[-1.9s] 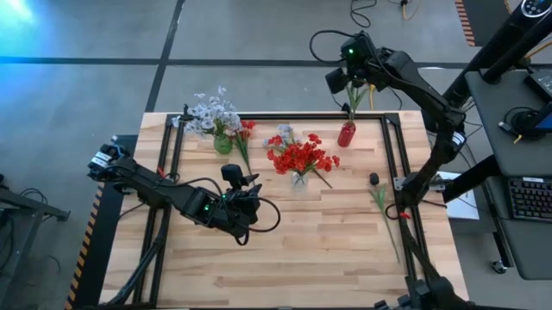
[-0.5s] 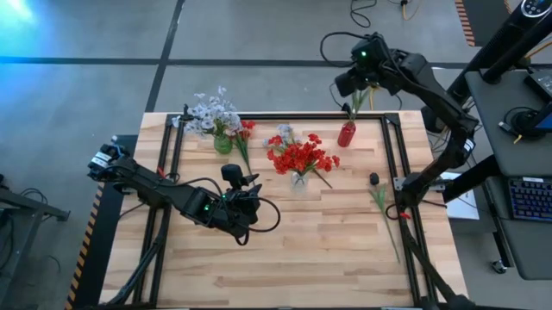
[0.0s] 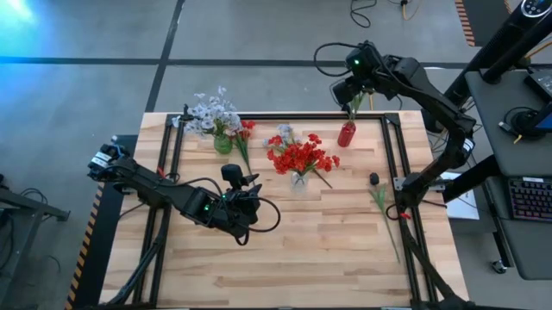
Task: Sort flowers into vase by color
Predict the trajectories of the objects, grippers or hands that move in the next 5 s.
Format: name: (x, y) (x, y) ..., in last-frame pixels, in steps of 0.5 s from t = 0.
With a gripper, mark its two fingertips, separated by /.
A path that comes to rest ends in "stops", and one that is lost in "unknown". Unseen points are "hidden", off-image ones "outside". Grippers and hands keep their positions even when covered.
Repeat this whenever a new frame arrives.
robot's left gripper: (258, 175)/(261, 183) (258, 175)/(261, 183) (259, 175)/(261, 183) (259, 175)/(261, 183) (259, 175)/(261, 183) (258, 175)/(261, 183) (253, 180)/(256, 188) (254, 193)/(255, 202) (239, 177)/(243, 187) (235, 173)/(238, 183) (234, 173)/(238, 182)
robot's right gripper: (350, 83)/(356, 79) (350, 88)/(361, 81) (358, 83)/(373, 75) (357, 102)/(371, 94) (353, 143)/(362, 134) (352, 170)/(359, 159) (341, 193)/(346, 181) (340, 191)/(345, 180) (357, 200)/(366, 192) (343, 193)/(350, 184) (327, 186)/(334, 177)

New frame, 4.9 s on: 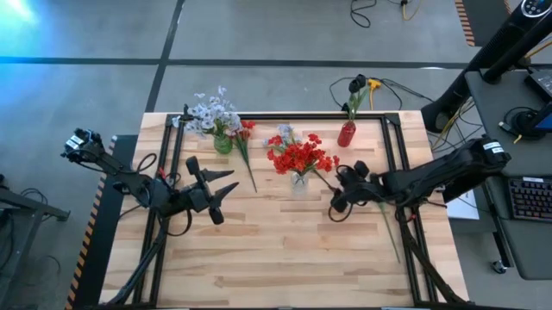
white flower bunch: (298, 154) (298, 154) (298, 154) (299, 154) (300, 154) (306, 155) (316, 157) (329, 161) (332, 167) (329, 172) (329, 172)
robot's left gripper: (234, 173)/(238, 182) (234, 173)/(238, 182) (234, 173)/(238, 182) (234, 173)/(238, 182) (234, 173)/(238, 182) (234, 173)/(238, 182) (234, 172)/(238, 182) (238, 176)/(242, 185) (244, 181)/(249, 195) (251, 196)/(256, 212) (242, 194)/(249, 211)
robot's right gripper: (328, 186)/(335, 177) (322, 185)/(328, 175) (319, 184)/(325, 174) (323, 184)/(328, 178) (329, 183)/(329, 182) (339, 178)/(339, 178) (343, 178)/(343, 178) (358, 177)/(358, 177) (359, 181)/(359, 181) (355, 195)/(355, 195) (344, 194)/(344, 194)

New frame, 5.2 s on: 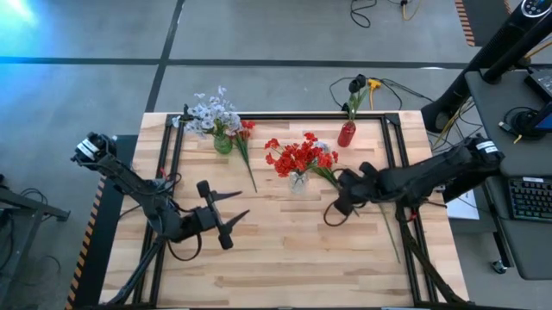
white flower bunch: (329, 172) (329, 172) (329, 172) (329, 172) (327, 172) (324, 172) (324, 171) (336, 177) (336, 200) (322, 211) (295, 202)
robot's left gripper: (242, 194)/(249, 210) (239, 189)/(247, 204) (239, 189)/(247, 204) (239, 190)/(247, 205) (240, 190)/(247, 205) (240, 191)/(247, 206) (240, 191)/(247, 206) (240, 191)/(247, 206) (240, 191)/(247, 206) (246, 208)/(250, 226) (242, 214)/(245, 233)
robot's right gripper: (342, 187)/(342, 187) (335, 183)/(336, 182) (330, 186)/(336, 177) (330, 185)/(338, 175) (331, 187)/(337, 179) (334, 184)/(335, 183) (336, 184)/(336, 183) (349, 186)/(349, 186) (360, 212)/(360, 212) (339, 222)/(339, 221) (314, 210)/(314, 209)

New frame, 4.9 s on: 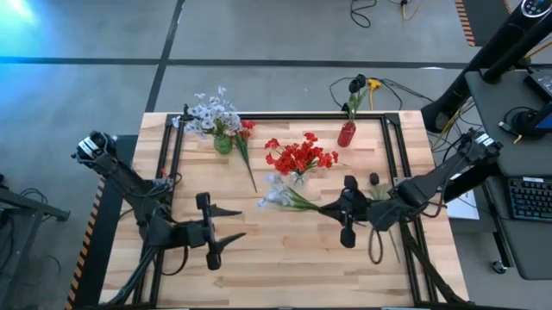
white flower bunch: (298, 202) (288, 209) (271, 226) (245, 238) (237, 232) (236, 219) (226, 198) (212, 173) (199, 149) stops
robot's left gripper: (242, 214)/(245, 233) (247, 222)/(248, 241) (263, 216)/(265, 236) (268, 224)/(269, 247) (268, 224)/(269, 237) (267, 215)/(267, 217) (251, 189)/(251, 190) (227, 162)/(228, 163) (211, 137)/(212, 137) (214, 131)/(214, 132) (247, 173)/(247, 173)
robot's right gripper: (319, 210)/(319, 210) (311, 214)/(311, 213) (287, 228)/(286, 227) (265, 235)/(265, 235) (261, 235)/(261, 234) (265, 232)/(265, 221) (273, 232)/(272, 214) (287, 224)/(287, 205) stops

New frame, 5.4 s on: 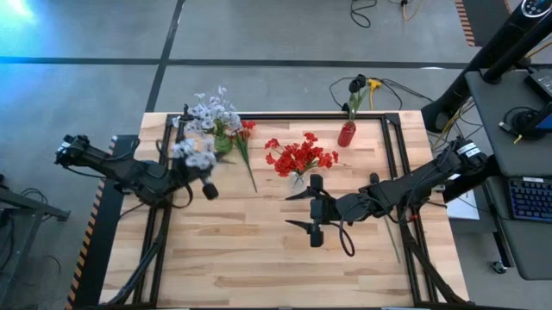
white flower bunch: (200, 154) (196, 136) (200, 138) (206, 139) (207, 136) (209, 133) (210, 130) (211, 127) (212, 125) stops
robot's left gripper: (226, 154)/(226, 154) (214, 134)/(214, 134) (214, 135)/(214, 135) (220, 141)/(220, 141) (217, 136)/(217, 136) (216, 127)/(216, 127) (219, 126)/(219, 126) (218, 123)/(218, 123) (221, 124)/(221, 124) stops

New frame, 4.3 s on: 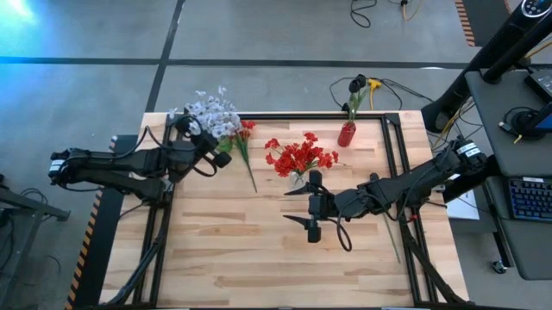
robot's left gripper: (221, 123)/(221, 123) (222, 120)/(222, 120) (221, 119)/(221, 119) (221, 121)/(221, 121) (220, 120)/(220, 120) (226, 119)/(226, 119) (222, 116)/(222, 116) (222, 115)/(222, 115) (222, 116)/(222, 116) (219, 114)/(225, 118) (215, 112)/(227, 121)
robot's right gripper: (284, 214)/(284, 195) (284, 214)/(285, 195) (284, 214)/(285, 195) (284, 211)/(285, 192) (283, 202)/(286, 183) stops

